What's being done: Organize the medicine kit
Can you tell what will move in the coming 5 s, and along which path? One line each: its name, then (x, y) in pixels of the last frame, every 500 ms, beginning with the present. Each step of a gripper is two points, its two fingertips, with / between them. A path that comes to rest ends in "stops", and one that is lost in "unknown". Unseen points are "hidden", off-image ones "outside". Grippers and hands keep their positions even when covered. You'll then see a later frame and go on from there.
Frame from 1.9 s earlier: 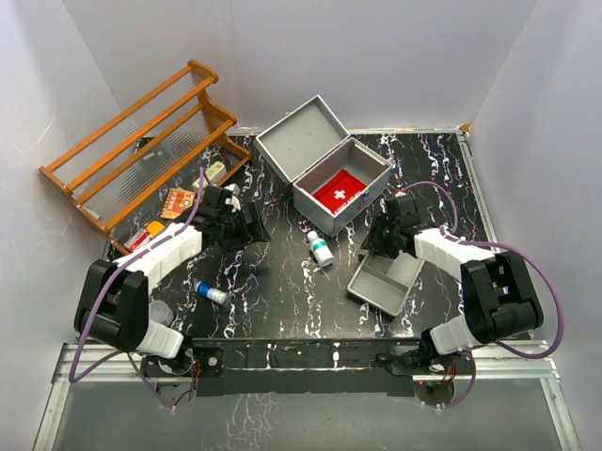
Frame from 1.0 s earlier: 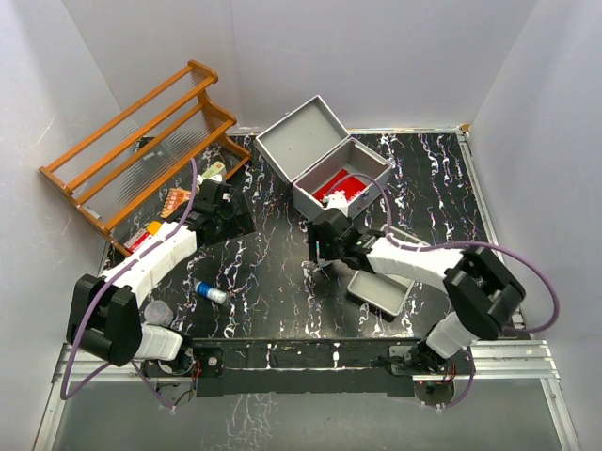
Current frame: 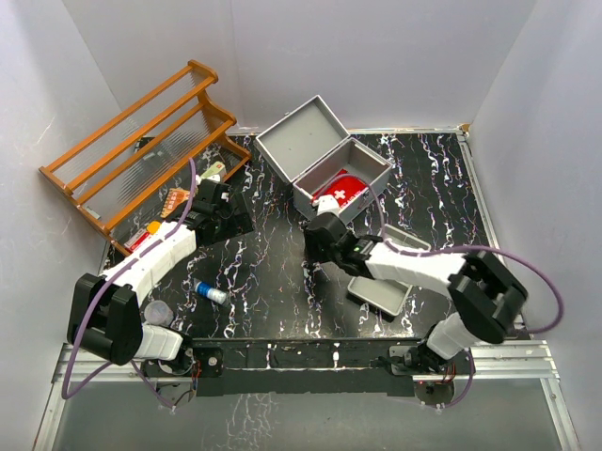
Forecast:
white bottle with green label: hidden (346, 236) hidden hidden hidden (377, 256) stops
brown bottle with orange cap: hidden hidden hidden hidden (169, 251) (169, 251) (169, 251) (171, 249) (175, 244) (176, 239) (177, 239)
robot's left gripper: (224, 236)/(251, 227) (219, 234)/(246, 225) (214, 234)/(241, 224) (202, 232)/(230, 221) (182, 224)/(213, 218) (176, 228)/(197, 229) (164, 245)/(191, 247) (163, 251)/(181, 253) (192, 246)/(205, 245) (180, 236)/(207, 234) (175, 241)/(191, 242)
robot's right gripper: (308, 249)/(319, 246) (340, 245)/(351, 246) (375, 249)/(385, 254) (376, 251)/(386, 256) (372, 246)/(387, 254) (372, 241)/(387, 249) (370, 240)/(385, 248) stops

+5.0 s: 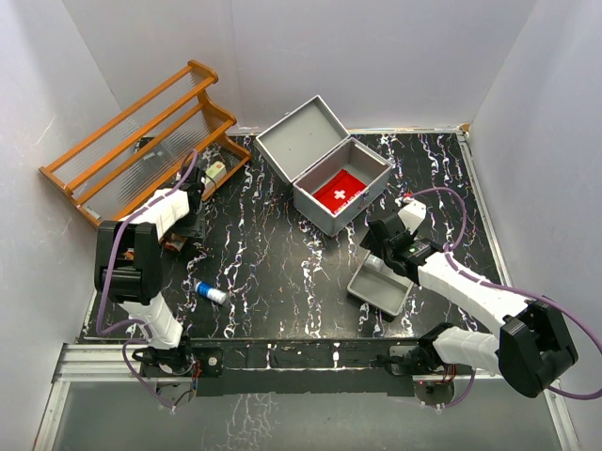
brown bottle with orange cap: (177, 239) (179, 239) (185, 241) hidden hidden hidden (413, 246) (410, 255) (407, 265) stops
robot's left gripper: (175, 241)/(192, 242) (175, 245)/(192, 246) (184, 246)/(195, 246) (221, 218)/(232, 217) (281, 207)/(291, 207) (352, 226)/(360, 228) (404, 253)/(412, 256) (401, 264)/(411, 267) (399, 263)/(412, 268) (366, 253)/(380, 259) (272, 251)/(295, 252)
robot's right gripper: (369, 239)/(383, 246) (369, 238)/(383, 246) (370, 236)/(384, 243) (379, 227)/(394, 235) (400, 209)/(415, 218) (425, 200)/(439, 212) (455, 205)/(466, 218) (463, 209)/(474, 222) (457, 208)/(470, 223) (424, 217)/(439, 229) (382, 254)/(397, 261)

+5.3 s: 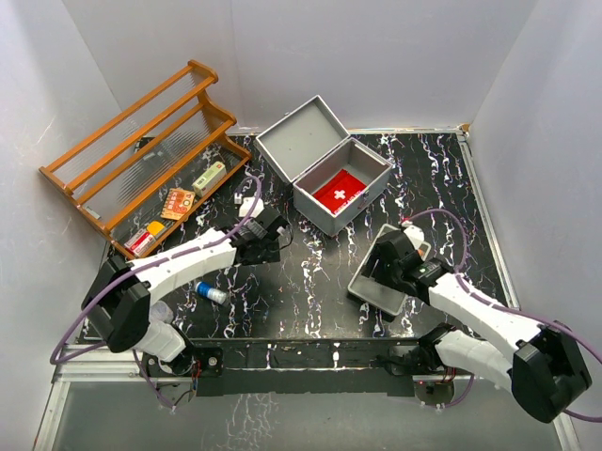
small bottle with blue label: (212, 292) (213, 293) (213, 294) (212, 293) (212, 294) (214, 296) (230, 282) (276, 269) (330, 263) (355, 266) (364, 271)
grey divided tray: (388, 270) (388, 269) (386, 267) (380, 262) stops
robot's left gripper: (239, 257)/(267, 255) (209, 266)/(239, 255) (200, 286)/(223, 272) (197, 297)/(220, 281) (204, 300)/(223, 286) (210, 296)/(217, 291) (224, 286)/(229, 282) (276, 263)/(280, 259) (342, 254)/(346, 251) (356, 267)/(361, 263) (353, 269)/(369, 258)
robot's right gripper: (365, 270)/(381, 277) (348, 269)/(362, 276) (341, 261)/(353, 268) (335, 253)/(347, 259) (341, 243)/(354, 250) (351, 238)/(364, 246) (356, 230)/(369, 238) (369, 219)/(382, 228) (383, 219)/(397, 228) (390, 222)/(403, 232) (390, 223)/(403, 233)

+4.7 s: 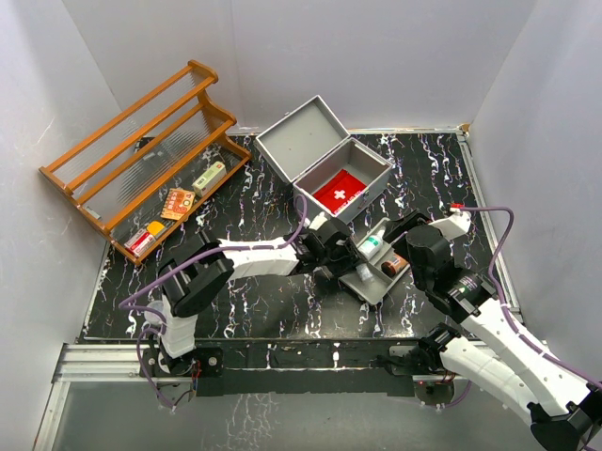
small bottle with blue label: (359, 268) (368, 273) (368, 273) (368, 273) (368, 273) (368, 273) (367, 273) (368, 271) (371, 268) (377, 264) (380, 262)
grey divided tray: (379, 261) (379, 261) (379, 261) (379, 261) (379, 261) (379, 261) (378, 261) (377, 259) (379, 256) (383, 252) (385, 250)
robot's left gripper: (357, 266)/(365, 260) (348, 269)/(366, 258) (316, 255)/(338, 250) (264, 225)/(287, 226) (248, 223)/(273, 226) (246, 223)/(272, 225) (247, 225)/(274, 228) (249, 228)/(275, 230) (259, 214)/(290, 213) (273, 194)/(299, 188) (283, 195)/(302, 188)
robot's right gripper: (390, 223)/(404, 232) (390, 224)/(403, 234) (391, 249)/(395, 252) (380, 256)/(386, 259) (379, 256)/(385, 259) (376, 257)/(381, 259) (375, 260)/(379, 263) (376, 259)/(376, 259) (379, 255)/(379, 255) (385, 251)/(385, 251) (386, 250)/(386, 250)

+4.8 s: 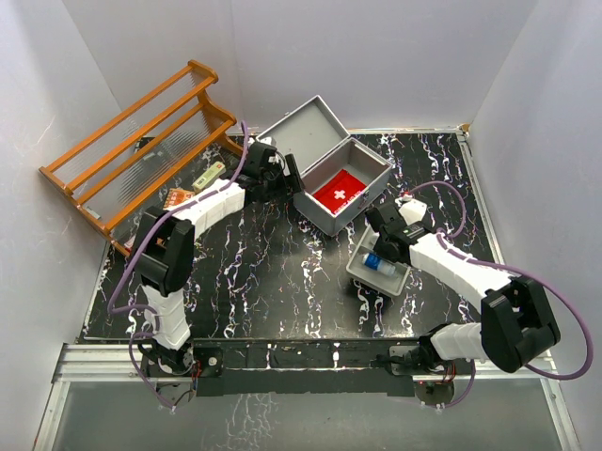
white bottle with green label: (376, 235) hidden (377, 211) (366, 193) (353, 182) hidden hidden hidden hidden hidden hidden
small bottle with blue label: (379, 264) (381, 259) (381, 244) (370, 224) (359, 212) (345, 219) (336, 222) (334, 222) (332, 225) stops
grey divided tray: (385, 252) (386, 247) (386, 233) (375, 211) (362, 198) (350, 206) (343, 210) (342, 213) (340, 215) stops
grey metal case with hinged lid: (325, 167) (321, 170) (313, 180) (310, 195) (311, 206) stops
red first aid pouch: (340, 194) (336, 197) (332, 205) (333, 220) (337, 235) (337, 235) (337, 235) (337, 235) hidden hidden hidden
robot's left gripper: (282, 195)/(304, 187) (283, 200)/(300, 192) (280, 214)/(296, 206) (290, 233)/(305, 227) (282, 241)/(301, 234) (256, 227)/(278, 221) (240, 224)/(265, 218) (237, 224)/(263, 217) (236, 223)/(262, 217) (234, 224)/(261, 217) (231, 219)/(258, 211)
robot's right gripper: (386, 251)/(386, 251) (388, 247)/(388, 247) (389, 232)/(389, 232) (377, 207)/(377, 207) (362, 197)/(362, 197) (350, 206)/(350, 206) (345, 208)/(345, 208) (344, 210)/(344, 210) (341, 215)/(341, 215) stops

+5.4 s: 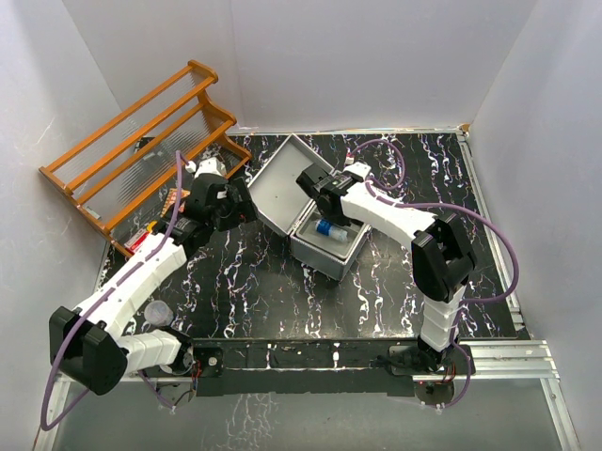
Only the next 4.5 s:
grey metal case with hinged lid: (310, 207) (309, 206) (307, 206) (307, 206) (307, 206) (322, 204) (334, 205) (342, 213) stops
robot's left gripper: (227, 217)/(255, 208) (224, 212)/(252, 201) (222, 210)/(249, 198) (225, 207)/(251, 198) (243, 203)/(264, 196) (260, 192)/(274, 186) (295, 202)/(307, 200) (312, 213)/(324, 210) (301, 214)/(321, 208) (301, 220)/(320, 215)
robot's right gripper: (341, 218)/(341, 218) (339, 216)/(339, 216) (337, 216)/(337, 216) (330, 209)/(344, 213) (338, 191)/(355, 198) (359, 197)/(376, 205) (377, 199)/(397, 210) (378, 200)/(400, 211) (365, 216)/(379, 221) (359, 226)/(368, 230)

